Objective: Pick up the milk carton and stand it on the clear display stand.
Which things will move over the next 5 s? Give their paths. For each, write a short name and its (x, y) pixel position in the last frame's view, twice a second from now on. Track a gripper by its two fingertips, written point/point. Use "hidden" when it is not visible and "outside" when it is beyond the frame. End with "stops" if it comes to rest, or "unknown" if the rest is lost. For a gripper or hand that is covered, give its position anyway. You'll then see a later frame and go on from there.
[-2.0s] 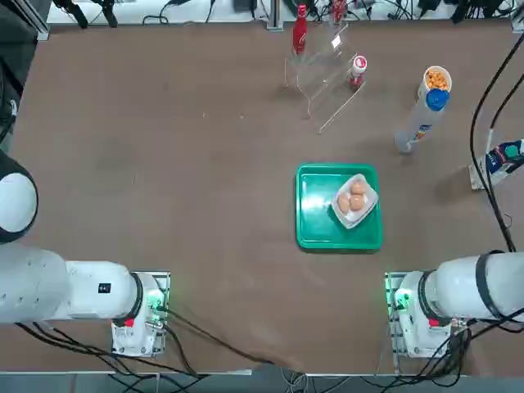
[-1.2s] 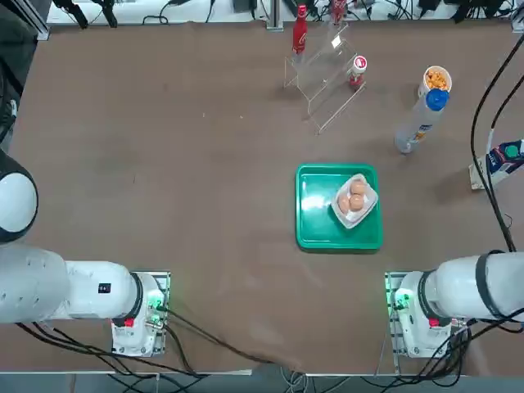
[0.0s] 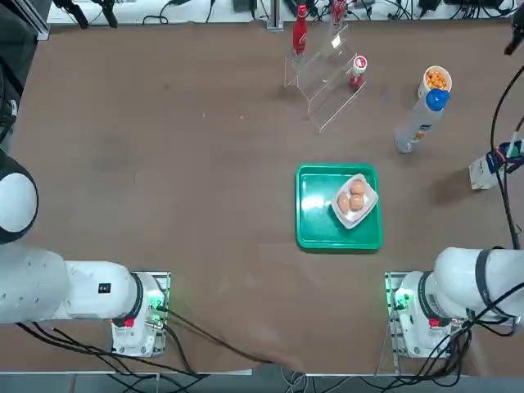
right gripper: (507, 53)/(522, 52) (512, 73)/(522, 77) (517, 100)/(522, 109) (515, 111)/(522, 124) (516, 126)/(522, 143) (510, 130)/(522, 151) (508, 134)/(522, 155) (505, 138)/(521, 160) (503, 142)/(519, 165) stops

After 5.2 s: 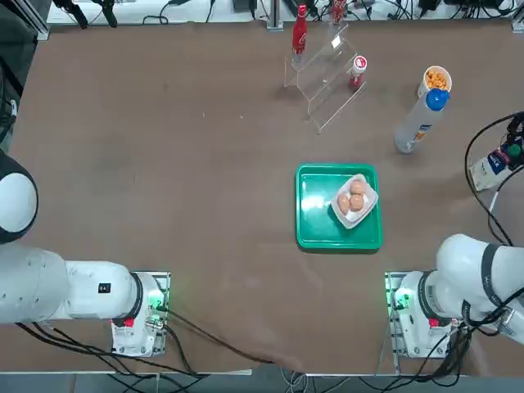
blue and white milk carton: (499, 165) (508, 151) (522, 111) (493, 65) (454, 46) (412, 44) (380, 47) (359, 49) (348, 52) (341, 56) (338, 57)
right gripper: (504, 146)/(516, 165) (516, 131)/(522, 149) outside (488, 32)/(506, 42) (455, 24)/(475, 32) (412, 22)/(432, 29) (379, 25)/(398, 32) (357, 27)/(375, 34) (346, 30)/(364, 38) (340, 34)/(357, 43) (336, 34)/(353, 43)

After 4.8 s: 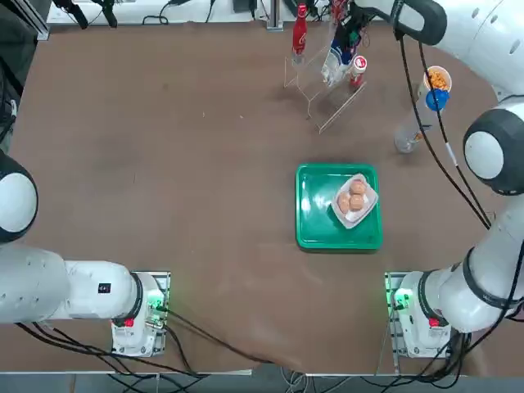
blue and white milk carton: (340, 57) (337, 57) (335, 55) (332, 54) (332, 54) (332, 53) (331, 53) stops
right gripper: (338, 34)/(355, 43) (334, 34)/(351, 43) (332, 32)/(350, 42) (330, 31)/(347, 41) (330, 31)/(347, 41) (329, 30)/(346, 40) (327, 29)/(346, 39) (325, 27)/(345, 37) (324, 25)/(345, 34) (325, 18)/(346, 28) (334, 18)/(357, 22)

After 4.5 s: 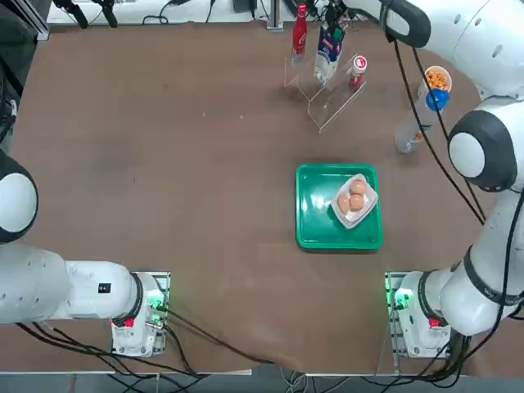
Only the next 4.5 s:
right gripper: (325, 18)/(346, 28) (334, 18)/(357, 22) (343, 17)/(369, 16) (373, 16)/(400, 15) (400, 14)/(427, 13) (416, 12)/(444, 11) (431, 10)/(461, 9) (443, 11)/(473, 9) (442, 17)/(471, 15) (440, 24)/(470, 20)

